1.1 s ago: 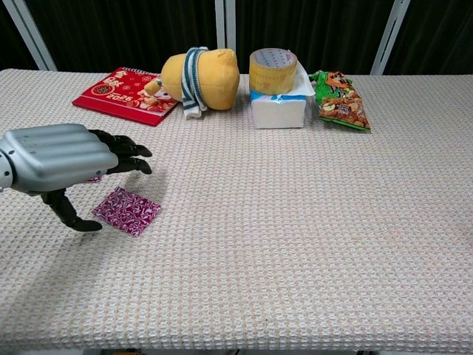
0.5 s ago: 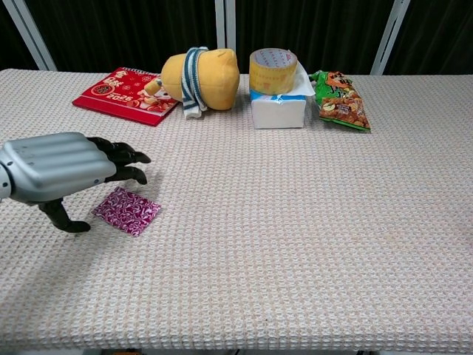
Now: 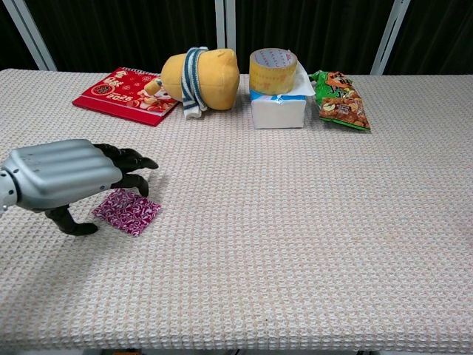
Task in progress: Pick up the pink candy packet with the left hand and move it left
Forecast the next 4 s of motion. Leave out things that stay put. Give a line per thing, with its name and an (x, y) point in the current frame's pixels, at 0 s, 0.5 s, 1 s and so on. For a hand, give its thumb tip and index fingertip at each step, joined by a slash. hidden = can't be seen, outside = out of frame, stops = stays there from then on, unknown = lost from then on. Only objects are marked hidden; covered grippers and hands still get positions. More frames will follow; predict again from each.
pink patterned candy packet: (126, 211) (127, 213) (127, 209) (118, 180) (90, 159) (72, 163) (71, 163) (75, 168) (75, 169)
five-fingered robot hand: (97, 229)/(146, 196) (108, 230)/(148, 201) (114, 224)/(145, 196) (106, 195)/(131, 165) (80, 175)/(98, 144) (64, 178)/(75, 149) (64, 178)/(76, 149) (62, 183)/(81, 149) (42, 144)/(57, 85)

